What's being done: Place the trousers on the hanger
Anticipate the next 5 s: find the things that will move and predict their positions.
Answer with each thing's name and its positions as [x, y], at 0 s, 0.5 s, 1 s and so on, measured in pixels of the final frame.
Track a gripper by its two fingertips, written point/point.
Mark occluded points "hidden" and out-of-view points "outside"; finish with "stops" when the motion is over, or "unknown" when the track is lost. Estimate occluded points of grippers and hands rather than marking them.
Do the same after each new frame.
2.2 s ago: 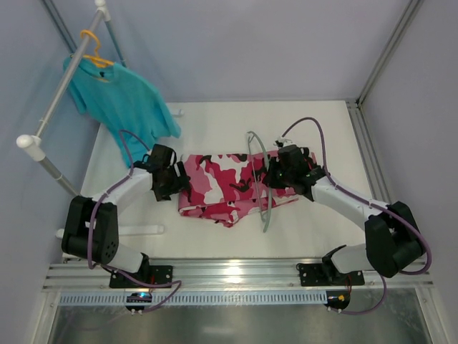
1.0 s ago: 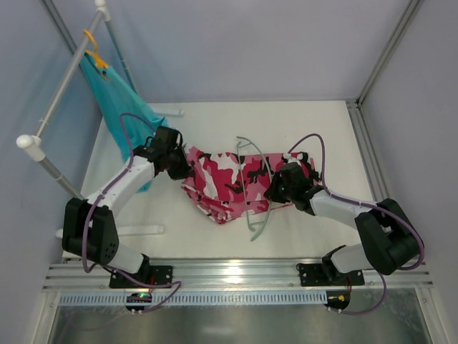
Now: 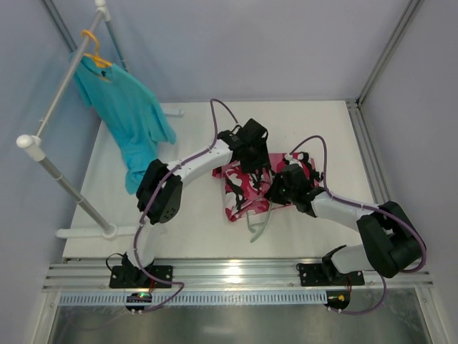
pink camouflage trousers: [263, 183] [263, 183] [265, 183] [265, 183] [265, 182] [265, 182] [264, 182] [260, 184] [259, 182] [258, 180] [253, 177]
pale green hanger: [258, 187] [261, 189] [258, 190] [252, 190] [248, 190] [247, 190] [244, 189] [241, 189] [238, 187] [230, 183] [226, 181]
robot's left gripper: [257, 173]/[270, 169] [256, 178]/[259, 178] [244, 185]/[254, 182] [240, 180]/[253, 177] [243, 179]/[254, 177] [244, 181]/[254, 179] [251, 181]/[252, 181] [249, 181]/[249, 181] [245, 177]/[245, 177] [235, 170]/[236, 170] [230, 168]/[231, 168]
robot's right gripper: [266, 195]/[267, 196] [268, 195]/[270, 195] [261, 193]/[266, 194] [247, 191]/[254, 192] [243, 191]/[249, 191] [240, 191]/[246, 191] [243, 192]/[253, 192] [254, 180]/[268, 182] [251, 177]/[251, 177] [261, 198]/[262, 198] [251, 174]/[264, 176]

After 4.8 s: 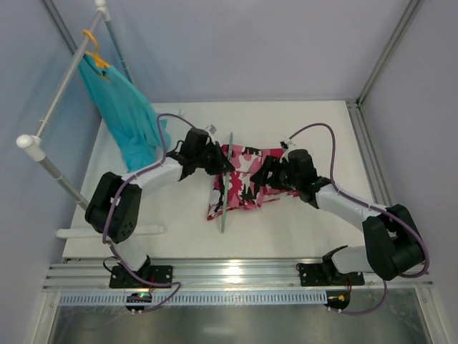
pink camouflage trousers: [253, 178] [253, 177] [257, 175] [262, 173] [263, 173] [269, 176] [275, 182] stops
pale green hanger: [227, 182] [223, 180] [221, 178] [223, 177] [227, 180] [230, 184] [234, 186] [239, 186] [238, 185] [235, 184] [232, 185]
robot's left gripper: [233, 169]/[233, 169] [230, 168]/[230, 167] [222, 164]/[223, 164] [225, 164]/[225, 164] [234, 170]/[234, 170] [228, 172]/[229, 172] [231, 173]/[231, 173] [244, 172]/[244, 172] [241, 172]/[244, 170] [228, 176]/[238, 172] [220, 183]/[234, 179]
robot's right gripper: [252, 179]/[265, 181] [251, 180]/[254, 181] [275, 167]/[275, 167] [285, 167]/[285, 167] [280, 167]/[280, 167] [289, 153]/[289, 153] [300, 182]/[300, 182] stops

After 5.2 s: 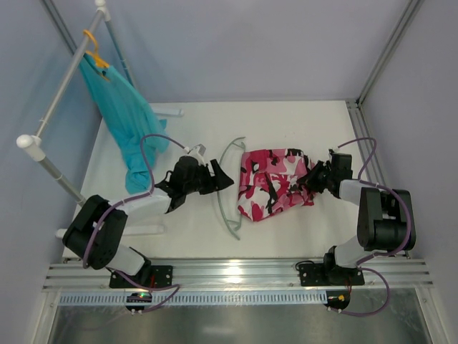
pale green hanger: [229, 186] [231, 186] [238, 183] [236, 183] [231, 185] [226, 189] [226, 190] [228, 193] [230, 195] [231, 193] [229, 181]
robot's left gripper: [219, 185]/[233, 181] [226, 184]/[229, 182] [238, 178]/[239, 178] [231, 181]/[232, 181] [222, 186]/[223, 186] [215, 193]/[216, 193] [214, 192]/[214, 191] [220, 198]/[221, 198] [233, 189]/[237, 188] [234, 188]/[235, 188] [232, 171]/[234, 171]
robot's right gripper: [299, 182]/[299, 182] [299, 181]/[299, 181] [297, 172]/[297, 173] [299, 162]/[299, 162] [314, 183]/[319, 187] [288, 165]/[295, 169] [271, 187]/[276, 191] [244, 191]/[249, 195] [245, 189]/[249, 192] [246, 154]/[246, 155] [250, 168]/[254, 170]

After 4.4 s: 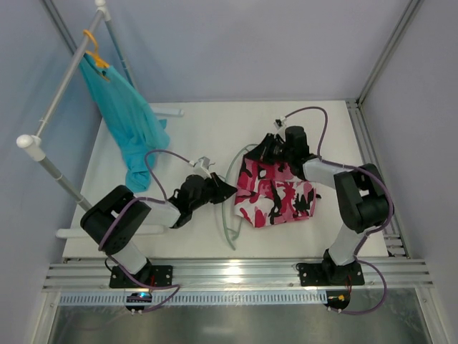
pink camouflage trousers: [274, 190] [272, 187] [261, 175] [248, 164] [244, 165] [239, 174] [239, 173] [222, 176] [192, 187] [180, 204] [181, 214]
pale green hanger: [231, 194] [229, 182] [228, 169] [226, 160] [225, 161] [224, 163] [225, 164] [210, 170] [180, 181] [159, 195] [151, 201]
robot's left gripper: [235, 189]/[236, 188] [232, 173]/[233, 173] [231, 158]/[232, 158] [230, 147]/[232, 147] [227, 147]/[228, 146] [222, 155]/[229, 153] [224, 160]/[230, 158] [222, 160]/[224, 159] [191, 174]/[193, 173] [156, 183]/[158, 182] [141, 193]/[142, 193]
robot's right gripper: [246, 157]/[246, 158] [251, 169]/[254, 171] [238, 186]/[249, 178] [218, 196]/[236, 186] [222, 188]/[224, 187] [228, 180]/[230, 179] [229, 183]/[230, 182] [226, 185]/[228, 184] [224, 192]/[239, 186] [232, 190]/[256, 184] [230, 189]/[255, 184]

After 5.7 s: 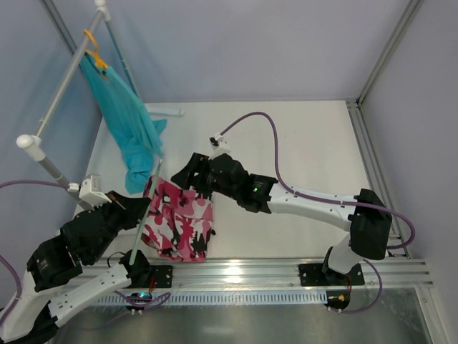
pink camouflage trousers: [178, 221] [180, 221] [186, 213] [193, 201] [194, 197] [185, 189] [171, 193] [159, 202] [153, 213] [141, 209] [128, 200]
pale green hanger: [146, 210] [154, 211] [165, 207] [173, 199] [176, 195] [178, 188] [158, 190] [137, 195] [126, 201] [114, 196] [108, 189]
robot's left gripper: [148, 198]/[149, 198] [156, 196]/[157, 195] [158, 196]/[159, 196] [162, 205]/[173, 202] [177, 200]/[187, 200] [190, 192]/[190, 192] [180, 192]/[180, 192] [138, 194]/[139, 194] [129, 196]/[130, 195] [111, 193]/[112, 193] [106, 187]/[106, 187]
robot's right gripper: [172, 179]/[187, 182] [158, 181]/[168, 188] [159, 184]/[159, 184] [160, 183]/[160, 183] [165, 177]/[165, 177] [167, 170]/[167, 170] [175, 164]/[179, 171] [189, 176]/[195, 183] [169, 182]/[179, 187] [147, 173]/[157, 177] [145, 137]/[155, 141]

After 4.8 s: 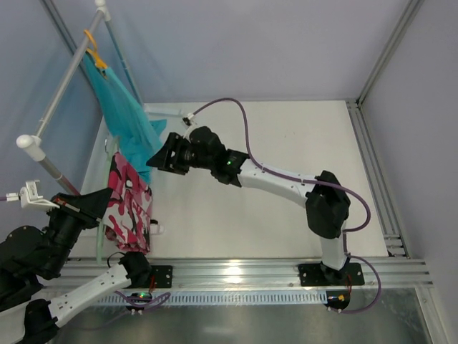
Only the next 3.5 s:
pink camouflage trousers: [128, 205] [127, 193] [122, 183] [117, 173] [112, 165] [108, 166] [121, 164] [107, 158]
pale green hanger: [105, 195] [112, 181] [108, 165] [104, 149] [100, 136] [99, 134] [111, 132] [100, 125]
robot's left gripper: [109, 188]/[110, 187] [117, 170]/[117, 170] [128, 144]/[129, 144] [118, 129]/[118, 129] [94, 121]/[95, 120] [96, 121]/[97, 120] [100, 121]/[112, 110] [137, 98]/[166, 88]
robot's right gripper: [148, 164]/[159, 168] [158, 149]/[168, 153] [185, 166]/[195, 169] [189, 169]/[199, 170] [191, 169]/[201, 171] [193, 167]/[203, 169] [198, 166]/[208, 168] [217, 167]/[237, 167]

